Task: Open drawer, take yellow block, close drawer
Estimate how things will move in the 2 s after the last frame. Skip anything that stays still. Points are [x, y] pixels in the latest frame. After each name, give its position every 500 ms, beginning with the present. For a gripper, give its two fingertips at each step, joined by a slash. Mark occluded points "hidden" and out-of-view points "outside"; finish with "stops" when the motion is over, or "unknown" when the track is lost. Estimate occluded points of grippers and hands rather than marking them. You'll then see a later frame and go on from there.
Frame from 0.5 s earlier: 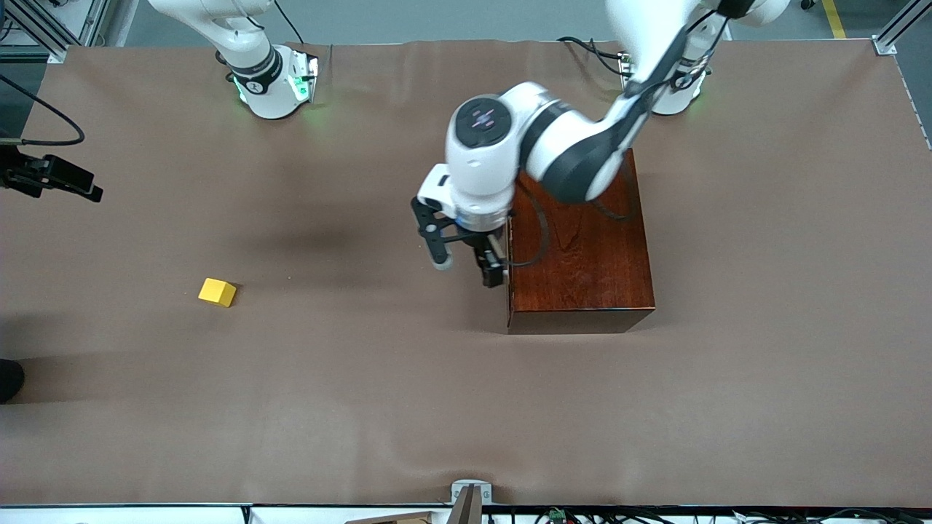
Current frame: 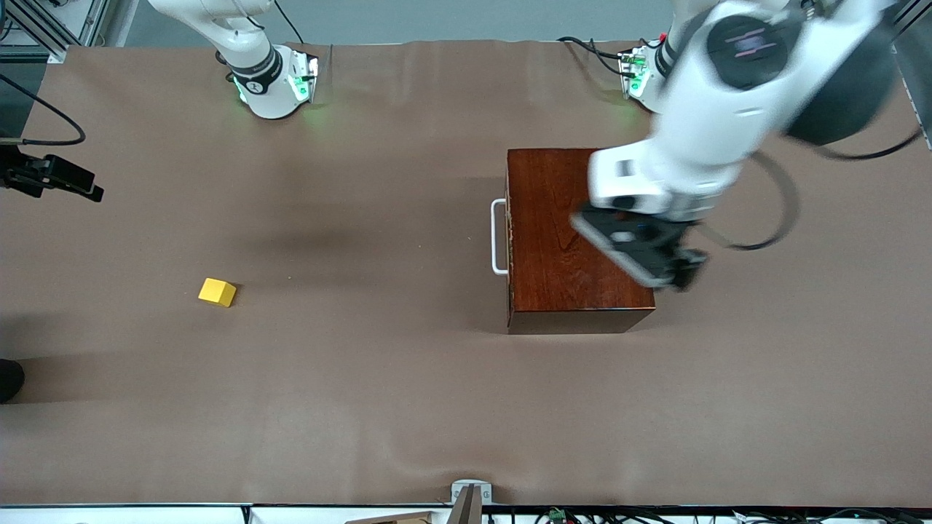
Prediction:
robot's left gripper: [608, 248]/[655, 288] [754, 234]/[819, 264] [807, 194]/[879, 209] [792, 196]/[857, 198] [799, 194]/[863, 196]

